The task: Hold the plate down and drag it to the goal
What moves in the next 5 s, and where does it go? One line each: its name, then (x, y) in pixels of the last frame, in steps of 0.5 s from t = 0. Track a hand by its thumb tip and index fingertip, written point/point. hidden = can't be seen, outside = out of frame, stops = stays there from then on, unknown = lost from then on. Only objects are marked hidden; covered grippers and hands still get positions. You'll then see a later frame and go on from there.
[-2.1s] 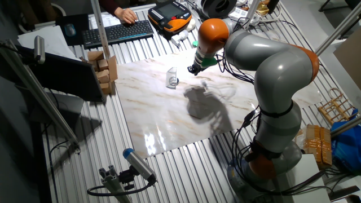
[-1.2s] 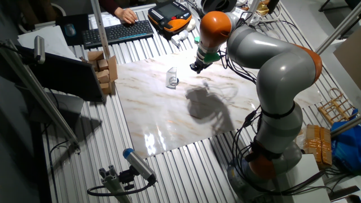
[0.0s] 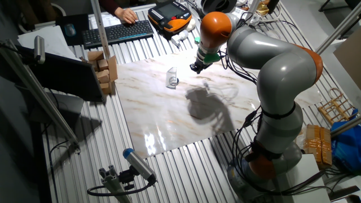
human hand: (137, 19)/(134, 23) (137, 19)/(134, 23) (137, 19)/(134, 23) (137, 19)/(134, 23) (138, 19)/(137, 23) (140, 18)/(139, 24) (141, 18)/(141, 25) (142, 18)/(142, 24) (141, 17)/(142, 23) (118, 22)/(116, 27) (79, 31)/(72, 33)

